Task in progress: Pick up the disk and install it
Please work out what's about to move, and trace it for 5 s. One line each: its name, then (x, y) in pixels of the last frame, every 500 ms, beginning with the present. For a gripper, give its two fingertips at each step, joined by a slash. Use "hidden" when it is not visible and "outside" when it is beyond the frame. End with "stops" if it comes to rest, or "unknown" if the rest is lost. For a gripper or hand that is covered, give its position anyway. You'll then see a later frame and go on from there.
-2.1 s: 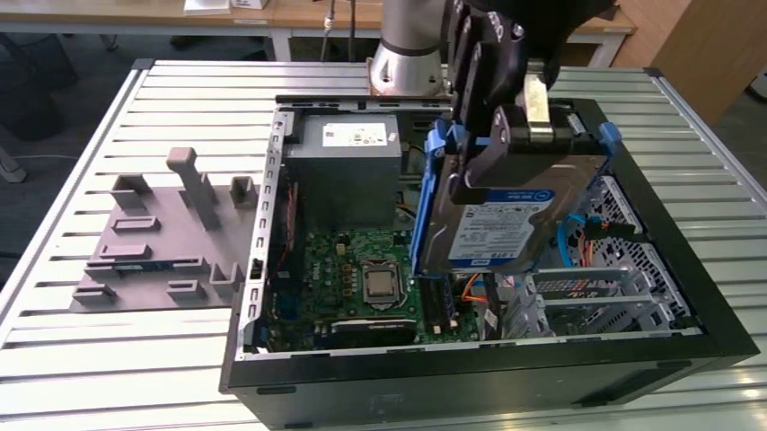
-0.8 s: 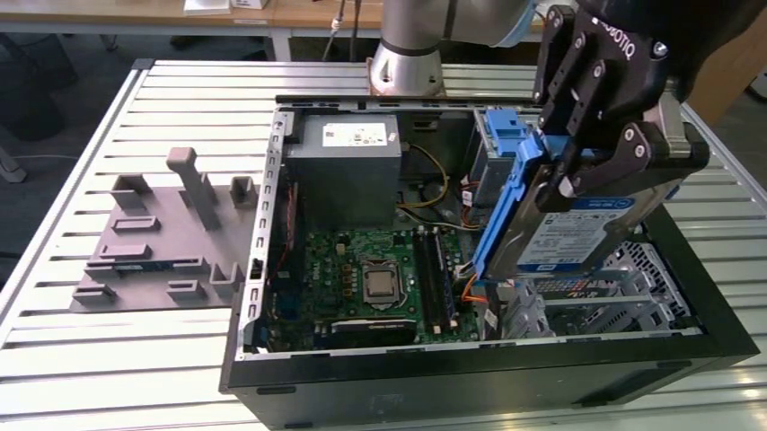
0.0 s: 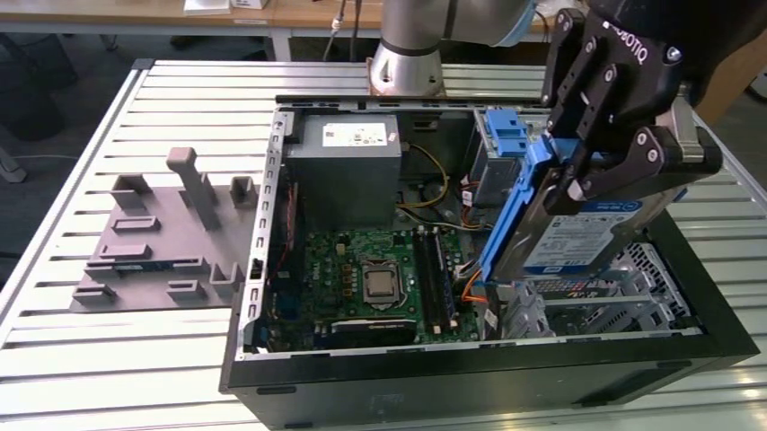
hard disk in blue caddy: (582, 212) (588, 212) (594, 213) (599, 213) (605, 213) (608, 213) (612, 214) (615, 215) (620, 217) (627, 219) (635, 221)
gripper: (550, 178)/(562, 207) (557, 179)/(569, 208) (564, 179)/(578, 208) (571, 179)/(585, 208) (577, 179)/(591, 208) (579, 179)/(593, 208) (582, 180)/(596, 209) (585, 181)/(599, 210) (589, 183)/(603, 212) (596, 184)/(611, 213) (605, 186)/(621, 215)

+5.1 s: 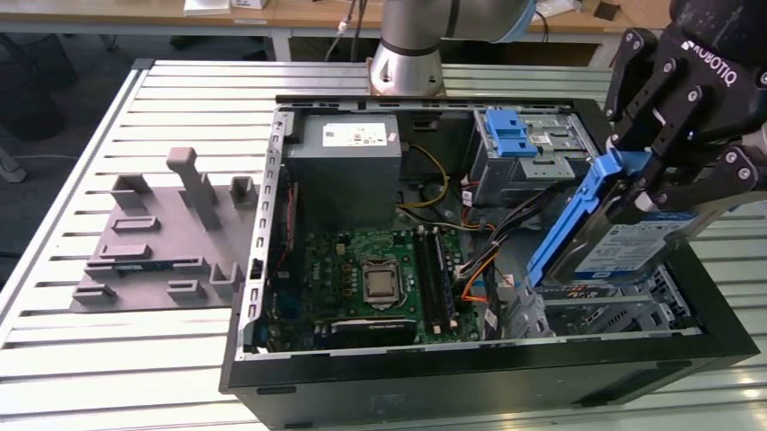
hard disk in blue caddy: (636, 221) (641, 224) (643, 227) (644, 230) (643, 231) (642, 233) (640, 235) (638, 237) (637, 239) (634, 243) (631, 247)
gripper: (607, 186)/(622, 215) (614, 188)/(629, 217) (615, 191)/(631, 220) (615, 194)/(630, 223) (614, 197)/(630, 225) (614, 199)/(629, 227) (612, 201)/(627, 229) (610, 204)/(625, 232) (608, 207)/(623, 235) (606, 211)/(620, 239) (603, 215)/(617, 244)

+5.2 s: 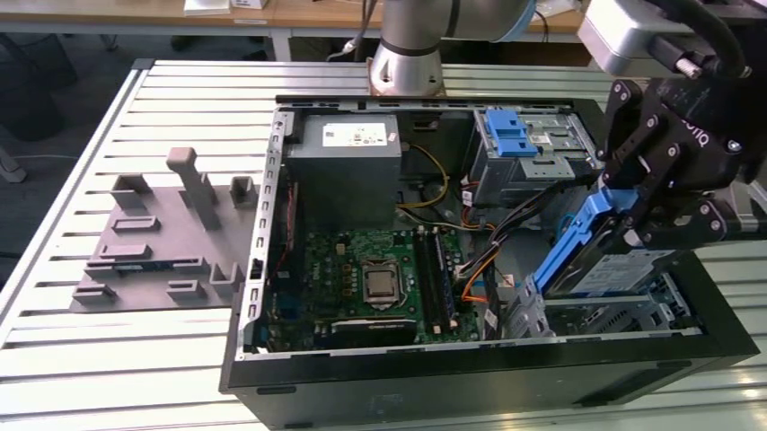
hard disk in blue caddy: (629, 249) (605, 277) (580, 305) stops
gripper: (601, 217)/(616, 245) (598, 222)/(612, 250) (594, 222)/(612, 257) (593, 226)/(608, 258) (595, 241)/(599, 250) (595, 248)/(595, 248) (593, 250)/(593, 251) stops

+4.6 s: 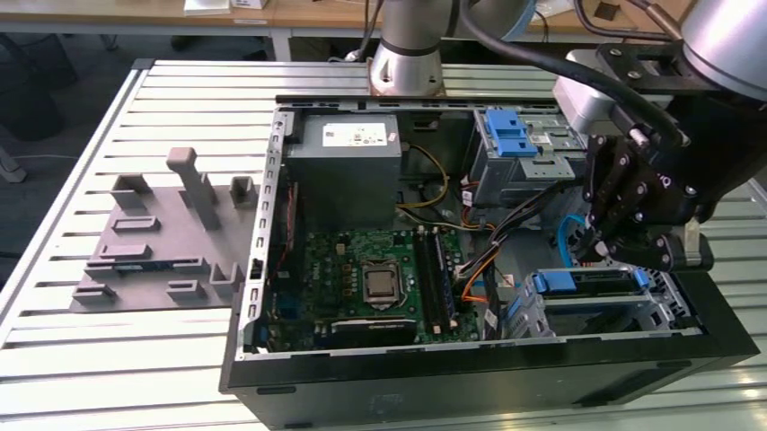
gripper: (590, 254)/(590, 255) (591, 254)/(591, 255) (599, 254)/(599, 254) (608, 253)/(608, 254) (614, 253)/(614, 253) (619, 252)/(620, 253) (624, 252)/(624, 252) (629, 252)/(629, 252) (634, 251)/(634, 252) (638, 251)/(638, 252) (642, 251)/(642, 252)

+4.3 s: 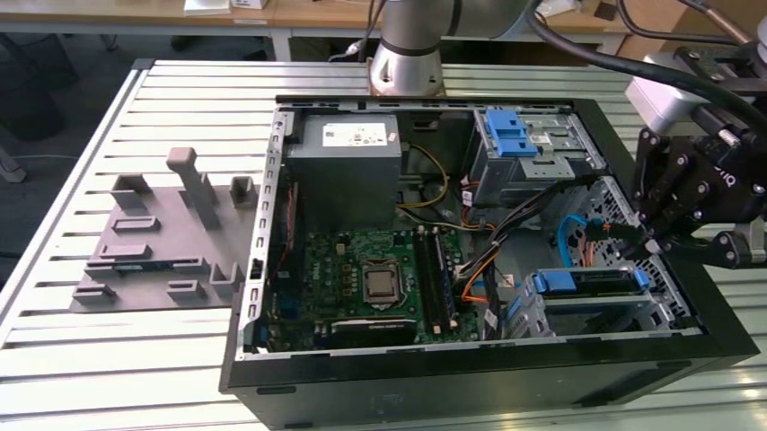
gripper: (636, 251)/(637, 252) (640, 251)/(640, 252) (645, 251)/(645, 252) (648, 251)/(648, 252) (652, 251)/(652, 251) (657, 249)/(658, 249) (655, 243)/(655, 243) (648, 236)/(649, 236) (643, 236)/(643, 236) (635, 225)/(636, 226) (631, 219)/(631, 220)

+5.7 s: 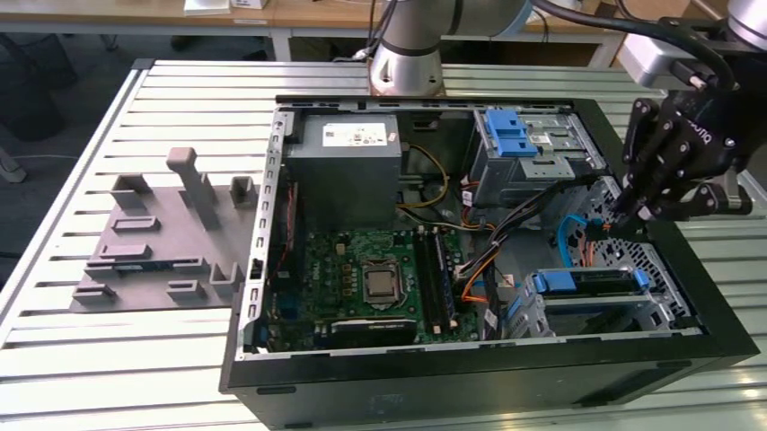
gripper: (626, 214)/(630, 221) (621, 207)/(633, 229) (620, 209)/(632, 234) (618, 211)/(629, 236) (617, 215)/(628, 239) (618, 222)/(626, 238) (622, 229)/(624, 234) (622, 230)/(625, 235) (624, 234)/(628, 240) (627, 239)/(630, 244) (624, 241)/(627, 247)

